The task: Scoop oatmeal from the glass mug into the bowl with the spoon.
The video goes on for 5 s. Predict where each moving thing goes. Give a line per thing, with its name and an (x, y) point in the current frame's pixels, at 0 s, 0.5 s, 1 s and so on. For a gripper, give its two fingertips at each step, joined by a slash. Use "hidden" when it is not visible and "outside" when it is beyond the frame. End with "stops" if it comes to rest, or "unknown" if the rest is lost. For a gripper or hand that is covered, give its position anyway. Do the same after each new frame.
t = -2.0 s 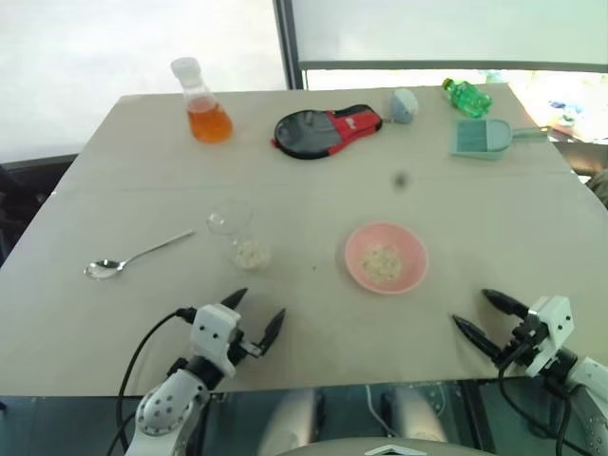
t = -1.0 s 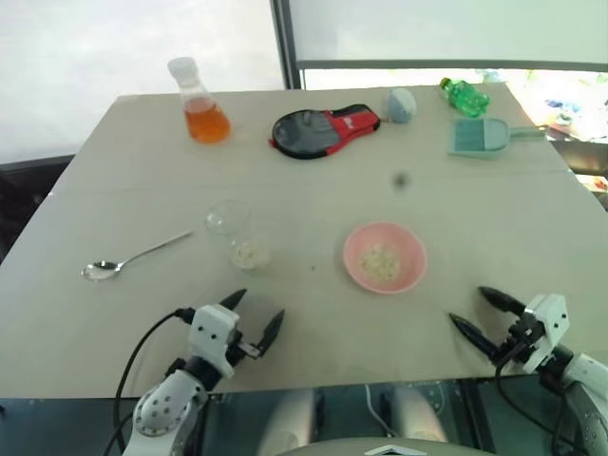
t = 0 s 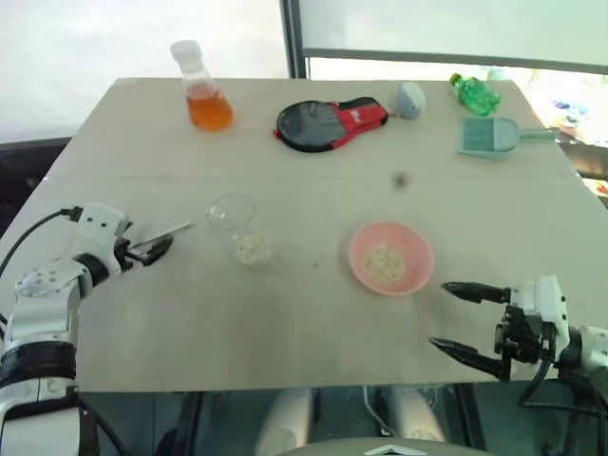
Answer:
metal spoon: (132, 248) (132, 249) (132, 251) (126, 209) (126, 59) hidden hidden hidden (318, 4) (383, 15) (439, 75)
glass mug: (239, 228) (236, 230) (232, 233) (233, 231) (232, 230) (228, 229) (220, 231) stops
left gripper: (133, 223)/(174, 237) (133, 233)/(157, 245) (131, 250)/(135, 254) (122, 210)/(126, 212) (125, 61)/(131, 64) (258, 0)/(274, 0) (318, 0)/(328, 0) (314, 0)/(324, 0) (306, 0)/(330, 9) (143, 0)/(229, 0) (112, 162)/(154, 169)
right gripper: (428, 338)/(441, 285) (430, 333)/(445, 282) (431, 328)/(449, 278) (434, 312)/(454, 265) (441, 235)/(472, 196) (394, 0)/(432, 0) (387, 0)/(418, 0) (393, 0)/(407, 0) (397, 0)/(406, 0) (442, 0)/(450, 0) (488, 46)/(494, 39)

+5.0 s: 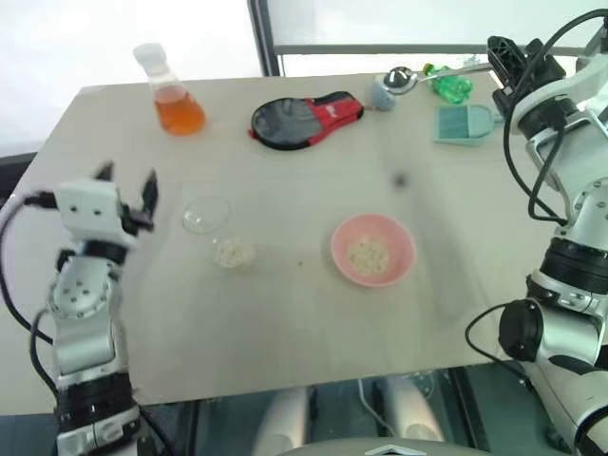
metal spoon: (439, 75) (445, 82) (438, 86) (427, 94) (359, 128) (354, 165) (345, 180) (342, 185) (345, 189) (363, 177) (378, 168)
glass mug: (219, 231) (224, 228) (236, 227) (240, 214) (322, 165) (322, 182) (321, 187) (320, 187) (317, 189) (321, 192) (328, 194)
left gripper: (112, 162)/(154, 169) (170, 210)/(198, 225) (202, 195)/(226, 205) (213, 190)/(217, 199) (296, 142)/(301, 146) (316, 150)/(320, 156) (322, 152)/(325, 157) (323, 151)/(326, 157) (322, 153)/(325, 159) (321, 155)/(323, 162) (318, 159)/(321, 166)
right gripper: (488, 46)/(494, 39) (495, 52)/(501, 46) (488, 57)/(494, 50) (477, 64)/(482, 57) (390, 80)/(395, 74) (362, 129)/(366, 124) (349, 146)/(353, 141) (346, 151)/(350, 146) (356, 156)/(360, 151) (389, 141)/(393, 137) (413, 135)/(417, 130)

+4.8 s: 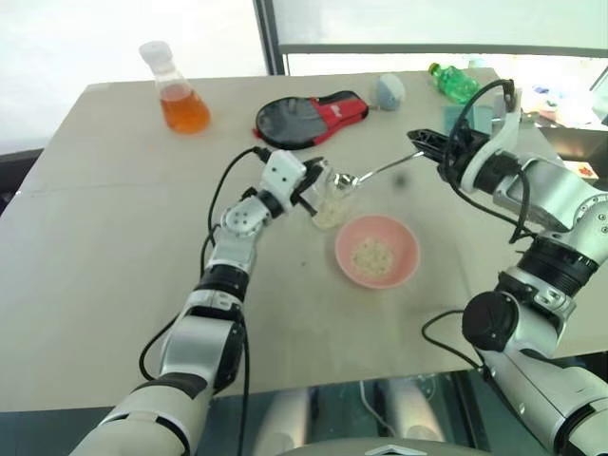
metal spoon: (374, 172) (383, 163) (392, 154) (403, 172) (412, 225) (405, 224) (395, 212) (373, 155) (347, 169) (337, 192) (338, 193)
left gripper: (321, 158)/(324, 165) (314, 160)/(317, 167) (306, 162)/(310, 170) (300, 164)/(304, 171) (297, 164)/(301, 171) (299, 164)/(303, 171) (300, 164)/(304, 171) (301, 167)/(305, 174) (302, 173)/(306, 179) (302, 175)/(307, 180) (295, 181)/(313, 194)
right gripper: (407, 136)/(410, 131) (422, 133)/(426, 128) (438, 131)/(442, 125) (449, 149)/(452, 144) (444, 191)/(446, 187) (416, 188)/(420, 182) (399, 178)/(403, 172) (398, 107)/(402, 102) (355, 127)/(360, 122) (346, 89)/(382, 78) (374, 91)/(412, 81)

